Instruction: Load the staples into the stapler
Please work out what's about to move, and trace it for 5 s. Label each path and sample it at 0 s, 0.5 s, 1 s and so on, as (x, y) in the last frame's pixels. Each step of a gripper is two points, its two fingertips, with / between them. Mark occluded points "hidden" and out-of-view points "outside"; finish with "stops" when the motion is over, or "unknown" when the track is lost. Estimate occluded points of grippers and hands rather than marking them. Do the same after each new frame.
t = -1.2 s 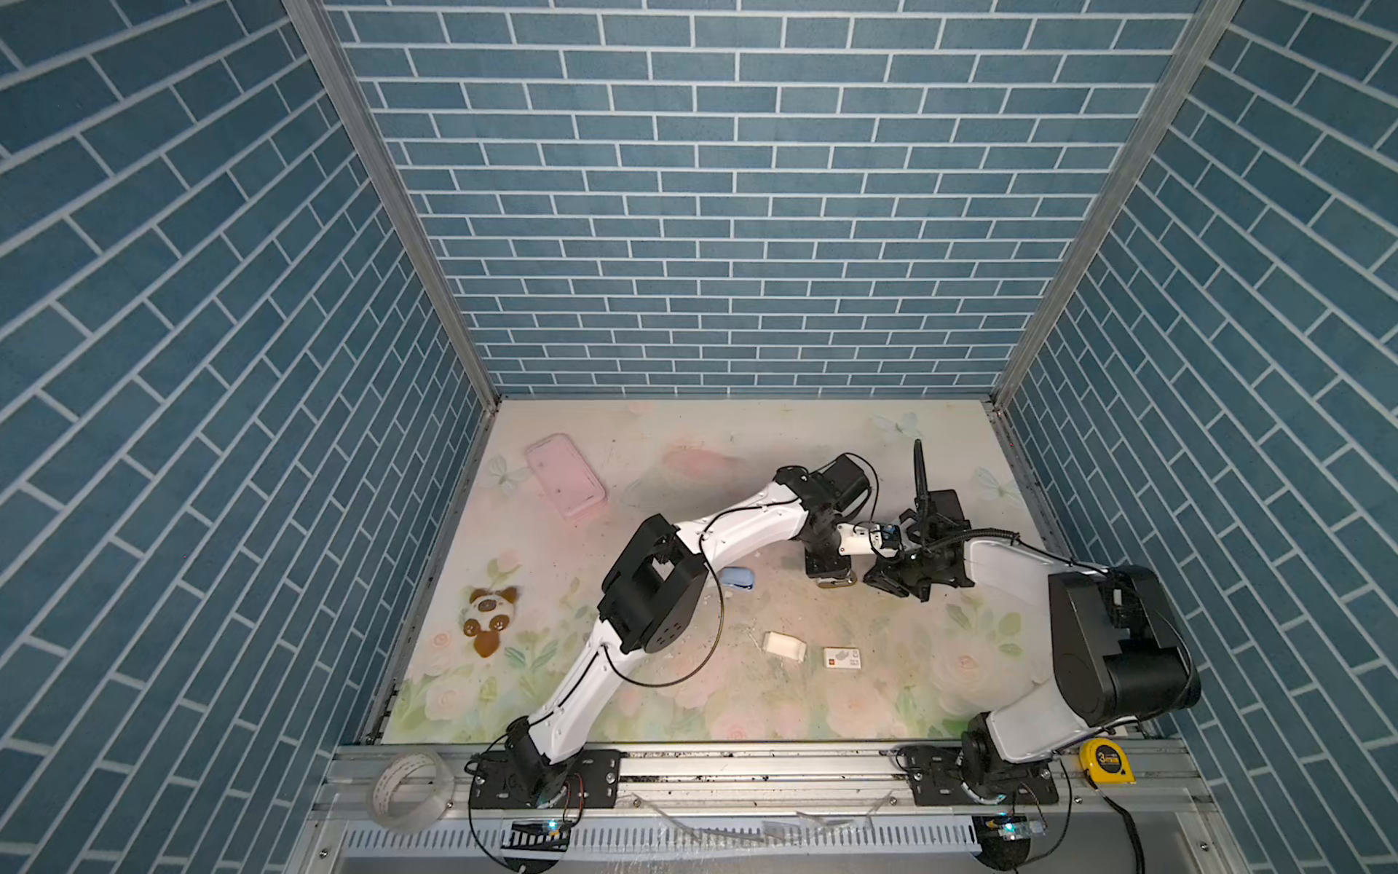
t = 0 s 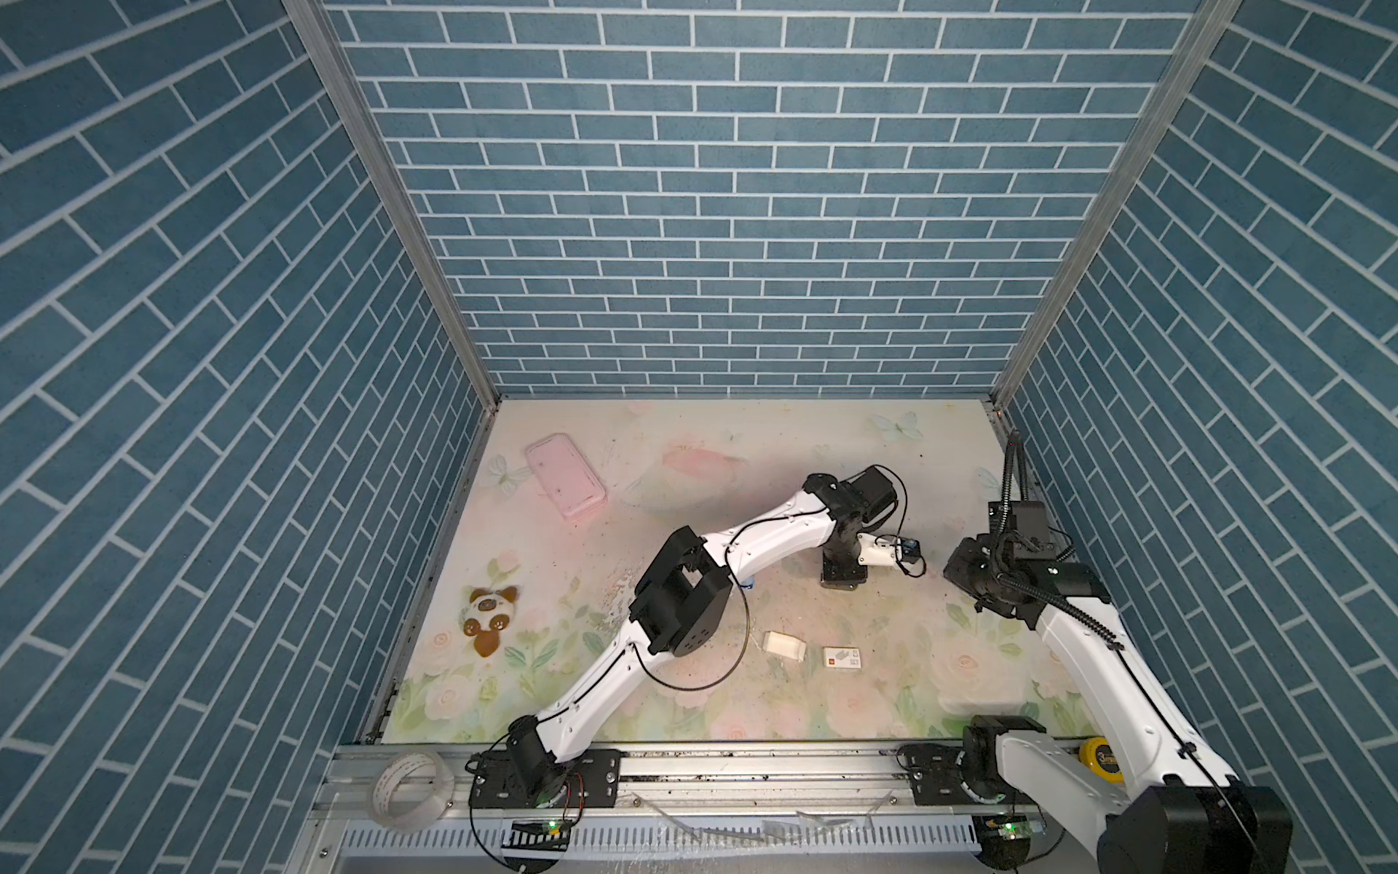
robot's left gripper: (852, 572)/(852, 584) (852, 575)/(852, 587) (852, 576)/(851, 588) (846, 579)/(845, 591) (836, 583)/(835, 599) (834, 572)/(832, 601) (799, 530)/(806, 584) (663, 490)/(698, 527) (572, 514)/(620, 525) (555, 521)/(606, 525) (561, 505)/(611, 513)
robot's right gripper: (958, 569)/(963, 572) (955, 571)/(959, 574) (953, 570)/(958, 573) (954, 569)/(959, 573) (954, 569)/(961, 573) (953, 568)/(962, 574) (934, 539)/(958, 551) (945, 517)/(997, 534) (950, 517)/(1002, 533) (951, 512)/(1004, 527) (932, 517)/(984, 525)

